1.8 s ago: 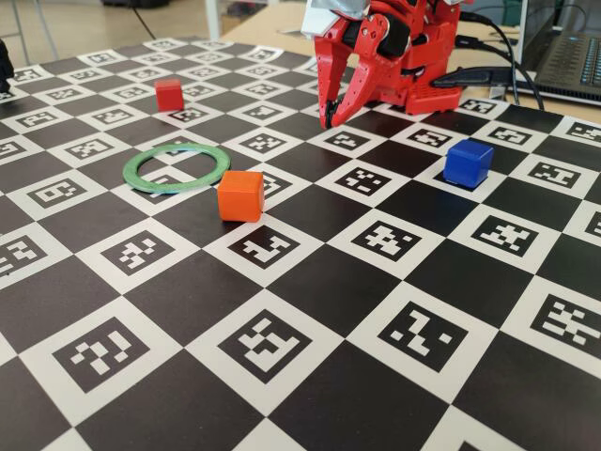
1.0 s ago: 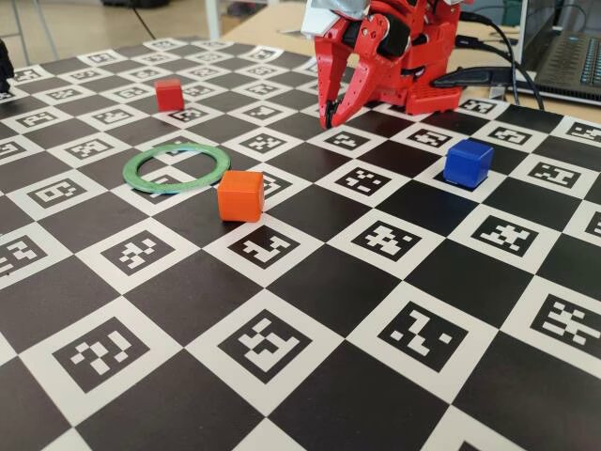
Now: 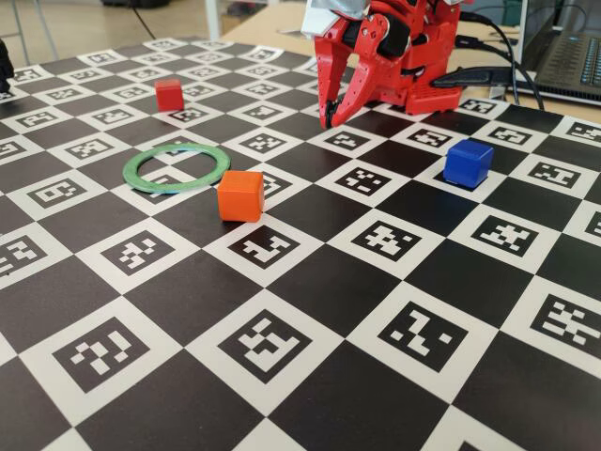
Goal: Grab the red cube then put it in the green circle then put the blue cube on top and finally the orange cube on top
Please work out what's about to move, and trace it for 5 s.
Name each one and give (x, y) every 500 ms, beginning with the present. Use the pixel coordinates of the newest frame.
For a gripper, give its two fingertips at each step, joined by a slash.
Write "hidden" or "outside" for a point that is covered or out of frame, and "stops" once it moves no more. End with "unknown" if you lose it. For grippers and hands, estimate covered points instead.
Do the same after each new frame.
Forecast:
red robot gripper: (334, 126)/(325, 128) (334, 126)/(325, 128) (334, 126)/(325, 128) (329, 106)/(320, 108) (312, 47)/(307, 48) outside outside (137, 57)/(198, 45) (139, 94)/(197, 81) (132, 103)/(191, 93) (127, 102)/(191, 95)

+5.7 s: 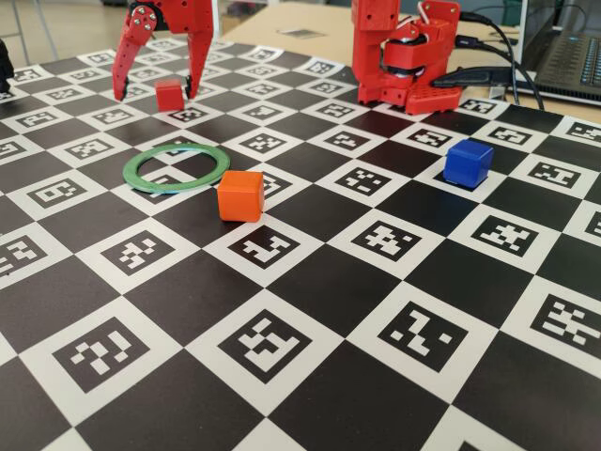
red cube: (169, 96) (169, 96) (170, 95) (167, 76) (158, 34) (170, 16) (174, 85) (175, 120) (177, 139) (180, 150) (178, 152)
red robot gripper: (120, 101)/(191, 99) (130, 101)/(190, 100) (149, 104)/(191, 101) (148, 86)/(185, 82) (136, 47)/(178, 39) (140, 30)/(189, 13) (148, 102)/(192, 85) (152, 135)/(193, 120) (153, 154)/(194, 139) (155, 166)/(196, 148) (153, 169)/(195, 150)

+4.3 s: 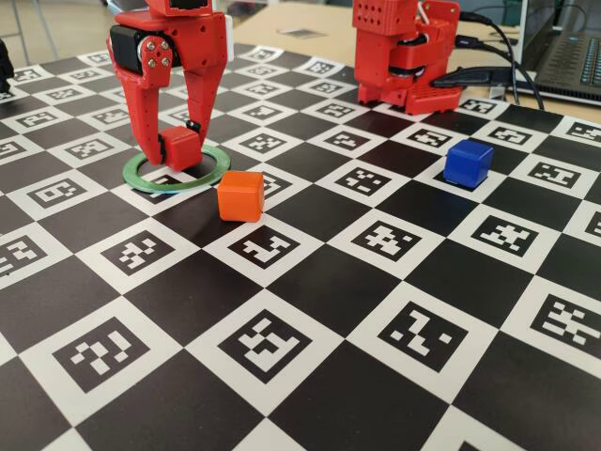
red robot gripper: (156, 164)/(196, 147) (154, 168)/(196, 149) (136, 167)/(196, 146) (145, 88)/(222, 77) (235, 42)/(303, 39) (360, 53)/(408, 49) (464, 67)/(502, 63) (469, 115)/(502, 102) (474, 164)/(502, 140) (465, 186)/(494, 158) (449, 191)/(482, 159)

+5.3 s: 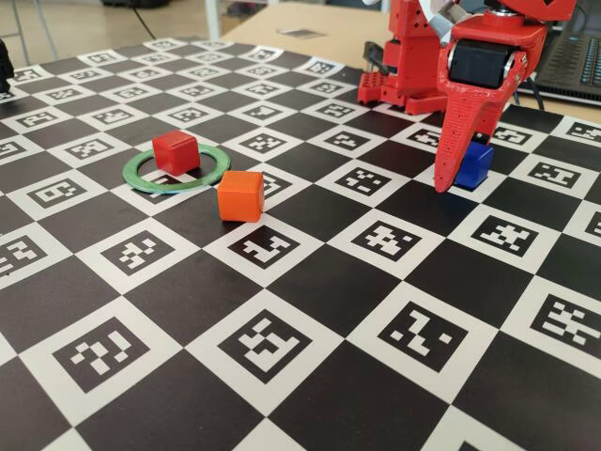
blue cube: (468, 163) (468, 163) (468, 163) (450, 144) (332, 80) (211, 46) (166, 56) (164, 87) (166, 105) (166, 110) (166, 115)
red robot gripper: (440, 192)/(476, 158) (455, 187)/(478, 159) (461, 185)/(479, 159) (439, 166)/(462, 140) (313, 101)/(348, 79) (188, 65)/(229, 49) (141, 76)/(185, 61) (141, 108)/(182, 92) (144, 126)/(184, 109) (143, 131)/(185, 114) (143, 135)/(185, 119)

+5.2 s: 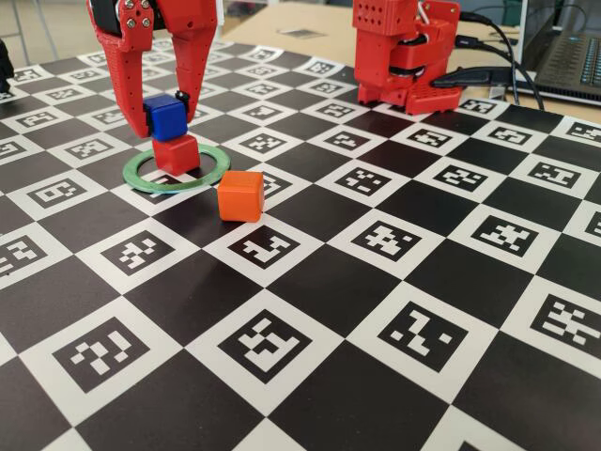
red robot gripper: (143, 137)/(185, 121) (145, 139)/(187, 123) (145, 134)/(190, 118) (132, 99)/(198, 87) (118, 65)/(207, 55) (158, 35)/(254, 35) (162, 118)/(274, 103) (180, 191)/(275, 164) (192, 205)/(270, 171) (203, 220)/(265, 178) (214, 234)/(259, 185)

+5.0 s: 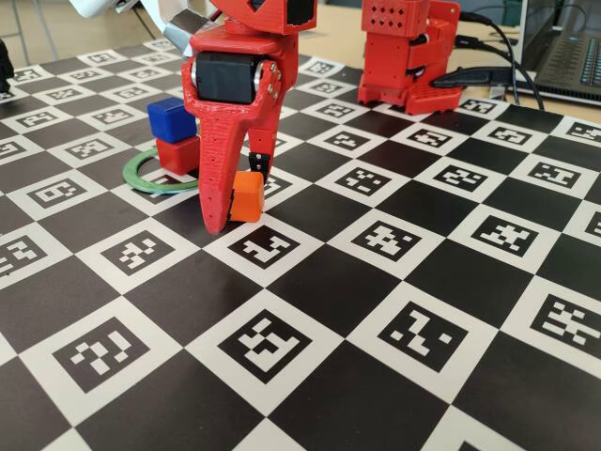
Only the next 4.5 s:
orange cube: (240, 196) (240, 196) (240, 197) (240, 197) (229, 174) (203, 117) (176, 60) (168, 57) (165, 66) (164, 65)
red robot gripper: (214, 234)/(259, 185) (233, 236)/(253, 186) (235, 230)/(250, 186) (238, 225)/(248, 186) (225, 197)/(239, 165) (189, 137)/(218, 113) (154, 76)/(198, 61) (144, 72)/(190, 60) (142, 80)/(186, 68) (142, 79)/(184, 68)

